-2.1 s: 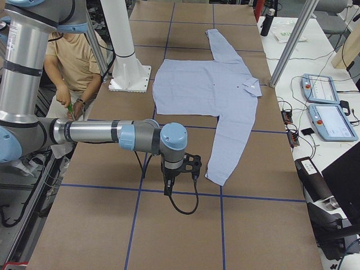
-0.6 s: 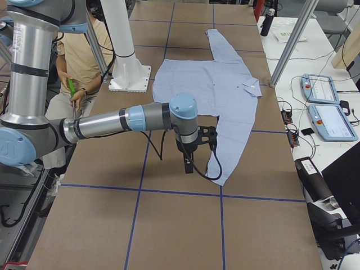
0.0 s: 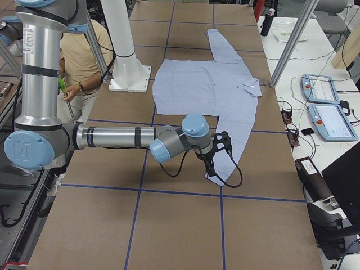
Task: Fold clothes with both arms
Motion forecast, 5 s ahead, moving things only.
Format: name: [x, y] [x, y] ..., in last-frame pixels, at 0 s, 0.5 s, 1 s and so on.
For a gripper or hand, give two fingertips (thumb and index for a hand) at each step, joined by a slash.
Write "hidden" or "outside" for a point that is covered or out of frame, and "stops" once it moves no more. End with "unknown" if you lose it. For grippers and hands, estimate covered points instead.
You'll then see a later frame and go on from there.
human hand (in image) on the left: [62, 76]/[60, 82] outside outside outside outside [60, 102]/[61, 109] stops
human hand (in image, with wristwatch) on the right: [64, 92]/[62, 99] outside outside outside outside [55, 78]/[53, 83] [54, 79]/[52, 83] [53, 79]/[51, 84] [54, 80]/[51, 85] stops
robot's right gripper: [209, 155]/[213, 173] [219, 166]/[221, 183] [223, 172]/[224, 183] [225, 171]/[227, 181] [225, 173]/[226, 182] [223, 175]/[225, 184] [223, 175]/[224, 184] [222, 176]/[224, 184] [222, 178]/[223, 186] [221, 177]/[222, 185] [224, 175]/[224, 175]

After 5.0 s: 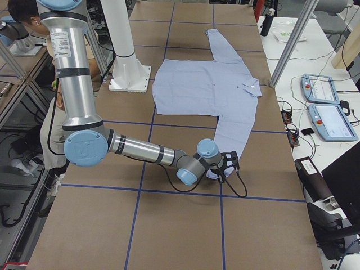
light blue shirt: [213, 94] [212, 93] [210, 89] [209, 87] stops
human hand (in image) on the left: [60, 102]/[61, 109] [64, 102]/[63, 109] [65, 102]/[64, 110] [66, 102]/[65, 109] [66, 102]/[65, 109] [66, 102]/[65, 109] [64, 90]/[61, 96] [89, 65]/[90, 70] outside outside outside
robot's left gripper: outside outside outside outside outside outside outside outside [217, 7]/[212, 12] [214, 19]/[212, 23] [209, 27]/[209, 30]
robot's right gripper: [223, 176]/[223, 177] [232, 144]/[232, 144] [237, 97]/[237, 97] [239, 66]/[239, 67] [236, 62]/[236, 62] [232, 60]/[232, 60] [231, 48]/[229, 53] [235, 37]/[231, 45] [235, 49]/[234, 59] [230, 70]/[231, 82] [224, 88]/[228, 101]

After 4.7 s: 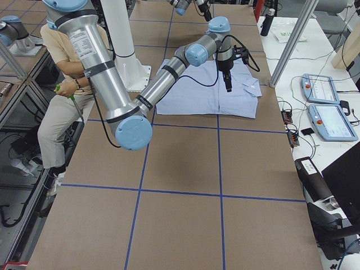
robot's left gripper: [212, 22]/[211, 25] [209, 28]/[209, 31] [211, 31]/[211, 34] [209, 32]/[208, 34] [208, 31]/[207, 34] [208, 33]/[208, 34] [210, 30]/[210, 30] [218, 23]/[218, 23] [225, 40]/[225, 40] [224, 64]/[224, 64] [223, 73]/[223, 73]
robot's right gripper: [227, 79]/[229, 91] [224, 89]/[228, 102] stops

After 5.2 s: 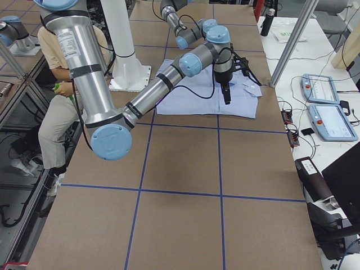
robot's left gripper: [221, 77]/[221, 77] [218, 84]/[218, 84] [211, 87]/[211, 90] [207, 83]/[206, 90] [199, 64]/[196, 70] [190, 42]/[186, 47] [180, 42]/[178, 47] [174, 50]/[173, 55] [170, 56]/[168, 59] [167, 57]/[166, 61] [166, 58]/[164, 62]
robot's right gripper: [225, 90]/[227, 104] [224, 91]/[227, 104] [224, 91]/[227, 104] [222, 86]/[223, 100] [204, 77]/[202, 90] [177, 81]/[174, 93] [166, 85]/[162, 96] [163, 88]/[160, 99] stops

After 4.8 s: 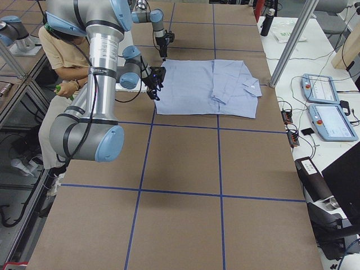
green-handled stick: [73, 101] [73, 101] [72, 101] [72, 101] [71, 102] [71, 104] [71, 105] [73, 105] [74, 105] [75, 107] [75, 108]
human hand (in image) on the left: outside outside outside outside [58, 85]/[54, 92] [60, 87]/[57, 94] [61, 88]/[60, 95] [63, 87]/[62, 94] [64, 87]/[64, 93] [64, 90]/[65, 96] [65, 95]/[67, 101]
human hand (in image, with wristwatch) on the right: [58, 87]/[56, 93] [58, 87]/[56, 93] [58, 87]/[56, 93] [58, 87]/[55, 93] [58, 88]/[56, 94] [59, 89]/[58, 95] [61, 89]/[59, 95] [62, 89]/[60, 95] [64, 88]/[62, 95] [65, 92]/[62, 97] [67, 96]/[63, 101]
robot's right gripper: [162, 88]/[159, 100] [162, 88]/[159, 100] [162, 88]/[159, 100] [161, 89]/[158, 101] [160, 96]/[157, 108] [159, 103]/[156, 114] [160, 107]/[158, 112] [160, 109]/[159, 114] stops

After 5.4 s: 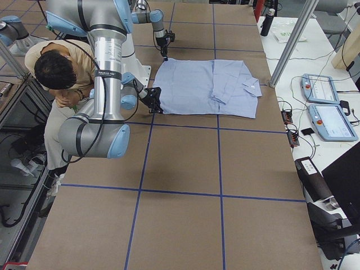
light blue shirt: [206, 88] [205, 86] [203, 83] [198, 78] [200, 79] [205, 82] [210, 85] [213, 85] stops
human hand (in image) on the left: [65, 99]/[68, 105] [61, 95]/[63, 101] [58, 91]/[58, 97] [60, 88]/[61, 94] [61, 87]/[62, 93] stops
human hand (in image, with wristwatch) on the right: [69, 100]/[64, 104] [64, 96]/[60, 101] [59, 92]/[56, 98] [63, 90]/[58, 97] [63, 89]/[59, 96] stops
robot's left gripper: [166, 61]/[166, 61] [166, 60]/[166, 60] [164, 50]/[164, 50] [160, 26]/[160, 26] [182, 37]/[182, 37] [210, 35]/[210, 35] [226, 49]/[226, 49] [230, 54]/[230, 54] [232, 52]/[232, 53] [231, 51]/[231, 54] [224, 48]/[221, 53]
robot's right gripper: [162, 111]/[162, 113] [162, 111]/[162, 111] [160, 98]/[160, 98] [155, 76]/[155, 77] [177, 75]/[177, 76] [210, 81]/[210, 82] [226, 88]/[226, 88] [231, 96]/[231, 96] [233, 103]/[233, 103] [235, 101]/[234, 106] [235, 92]/[235, 104]

